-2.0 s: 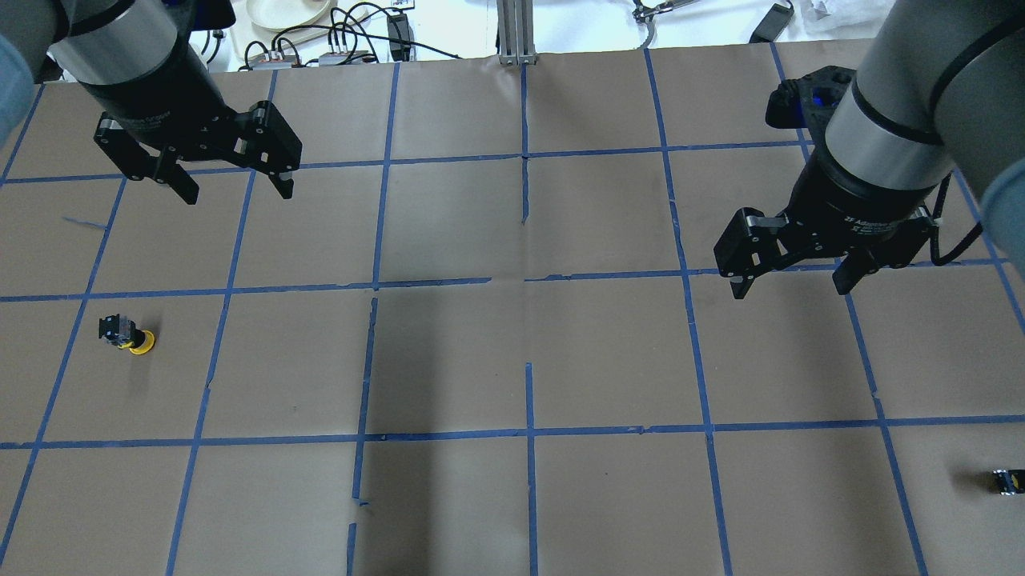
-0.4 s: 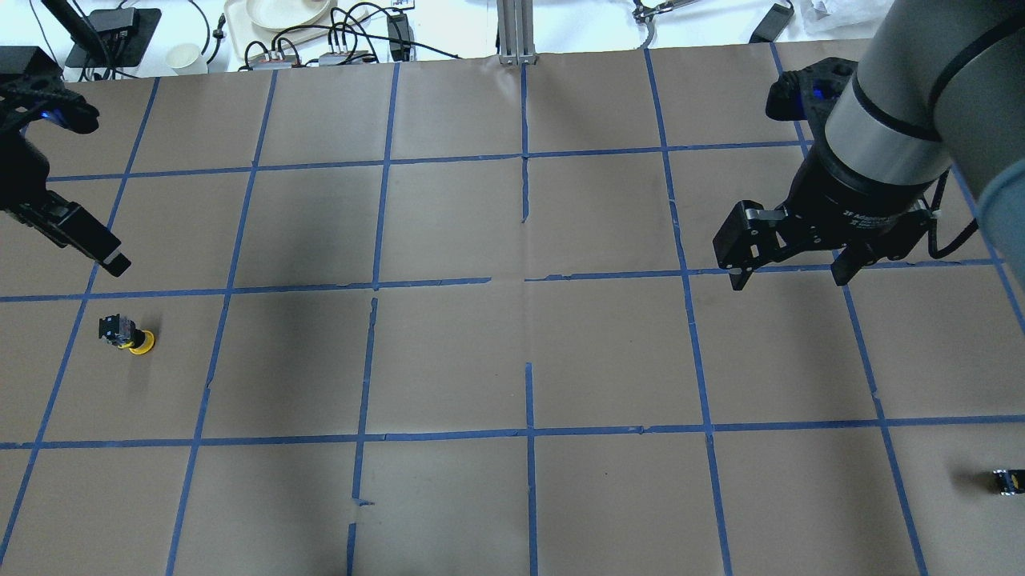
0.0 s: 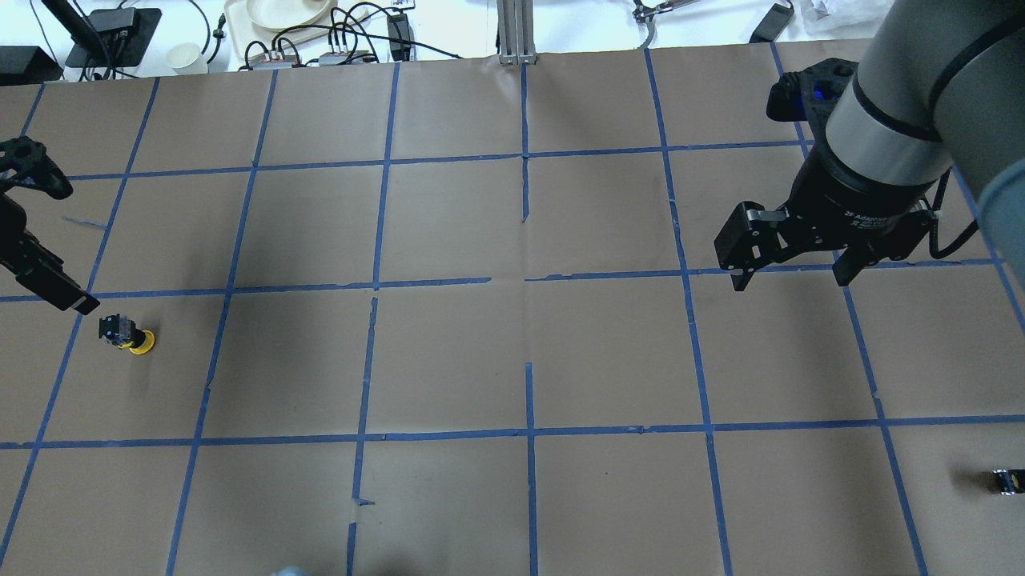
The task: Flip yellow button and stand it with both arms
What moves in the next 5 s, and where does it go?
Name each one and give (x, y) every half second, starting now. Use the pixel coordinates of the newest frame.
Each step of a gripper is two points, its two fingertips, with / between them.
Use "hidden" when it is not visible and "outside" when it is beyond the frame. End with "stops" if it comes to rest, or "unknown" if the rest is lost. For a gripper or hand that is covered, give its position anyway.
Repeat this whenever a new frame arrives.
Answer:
yellow push button: (126, 336) (126, 336) (126, 336) (126, 336) (126, 336) (127, 336) (138, 334) (230, 325) (291, 291) (403, 205) (464, 152)
robot's left gripper: (57, 270)/(90, 308) (84, 280)/(97, 331) (108, 296)/(107, 348) (113, 304)/(109, 356) (116, 311)/(114, 353) (119, 321)/(118, 347) (139, 317)/(139, 339) (221, 316)/(224, 330) (316, 269)/(315, 270) (404, 208)/(401, 199) (463, 163)/(459, 149)
robot's right gripper: (751, 285)/(850, 280) (753, 286)/(852, 280) (753, 286)/(852, 280) (752, 284)/(851, 279) (749, 277)/(848, 273) (716, 240)/(812, 254) (659, 172)/(743, 219) (615, 122)/(684, 192) (600, 127)/(664, 198) (559, 114)/(607, 196) (531, 102)/(571, 192)

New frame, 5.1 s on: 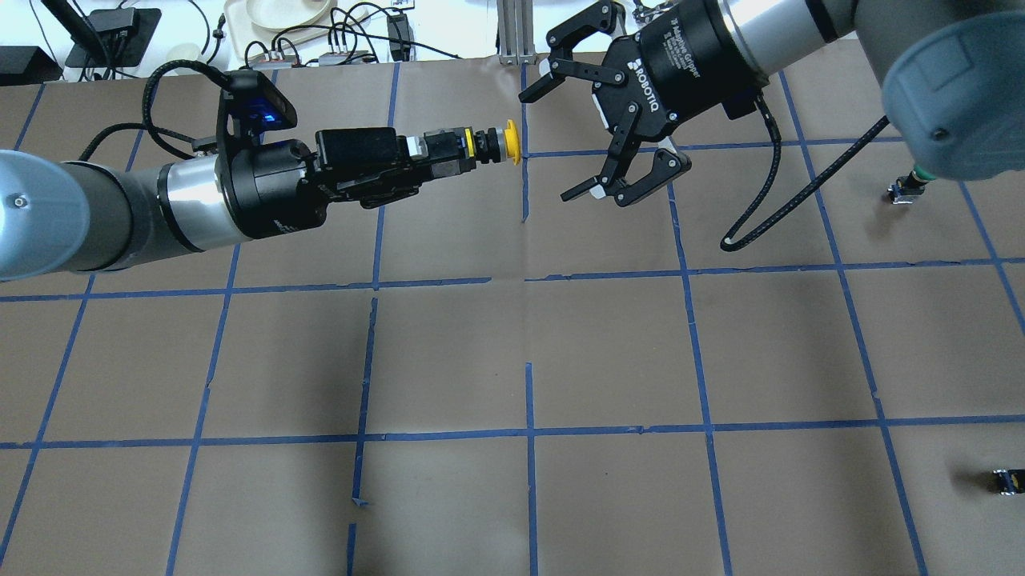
yellow push button: (469, 147) (481, 126) (485, 122) (485, 122) (485, 122) (485, 122) (485, 122) (521, 118) (566, 112) (623, 121) (713, 169)
robot's left gripper: (464, 159)/(461, 145) (477, 138)/(474, 121) (480, 134)/(477, 118) (481, 134)/(478, 118) (481, 135)/(478, 119) (481, 134)/(478, 118) (481, 134)/(478, 118) (477, 142)/(470, 114) (467, 148)/(456, 112) (442, 154)/(432, 121) (401, 143)/(393, 107)
robot's right gripper: (527, 105)/(567, 196) (500, 94)/(537, 189) (489, 67)/(521, 165) (500, 86)/(532, 179) (499, 91)/(527, 175) (499, 93)/(524, 170) (497, 109)/(510, 150) (499, 110)/(510, 145) (535, 93)/(545, 127) (634, 116)/(649, 143) (745, 182)/(767, 194)

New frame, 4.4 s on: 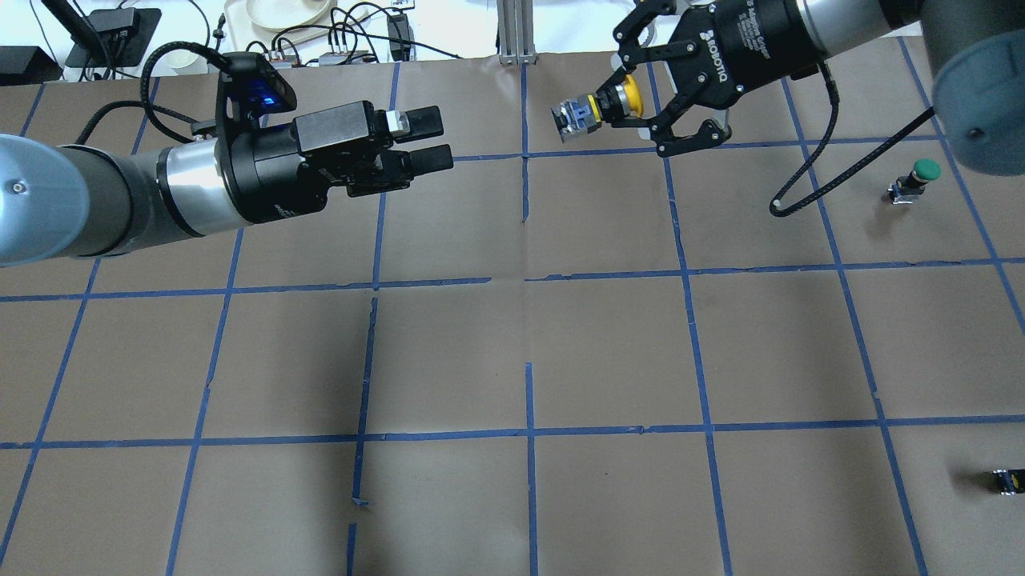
yellow push button: (599, 109) (689, 156) (778, 203) (848, 238) (893, 259) (935, 285) (960, 303) (956, 308) stops
robot's left gripper: (453, 154)/(443, 120) (409, 145)/(400, 108) (385, 157)/(387, 130) (370, 185)/(386, 173) (303, 201)/(342, 192) (233, 173)/(293, 174) (239, 148)/(310, 147) (234, 149)/(308, 146) (209, 156)/(290, 153) (196, 155)/(281, 146) (192, 157)/(277, 149)
robot's right gripper: (607, 99)/(620, 130) (715, 166)/(736, 183) (805, 207)/(826, 207) (872, 238)/(887, 226) (936, 273)/(942, 255) (967, 298)/(967, 277) (974, 310)/(973, 289) (973, 319)/(971, 292) (983, 330)/(981, 277) (1011, 310)/(1022, 254) outside

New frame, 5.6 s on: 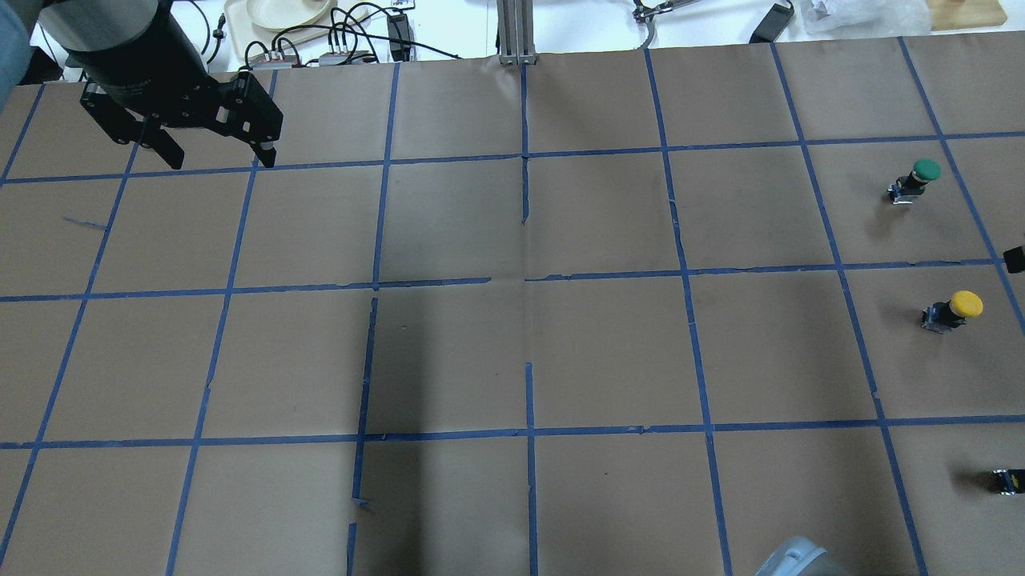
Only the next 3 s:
robot's right gripper: outside (956, 236)/outside (895, 198)/(992, 208) (745, 189)/(837, 199) (729, 222)/(823, 229) (751, 225)/(848, 230) (745, 218)/(843, 224)

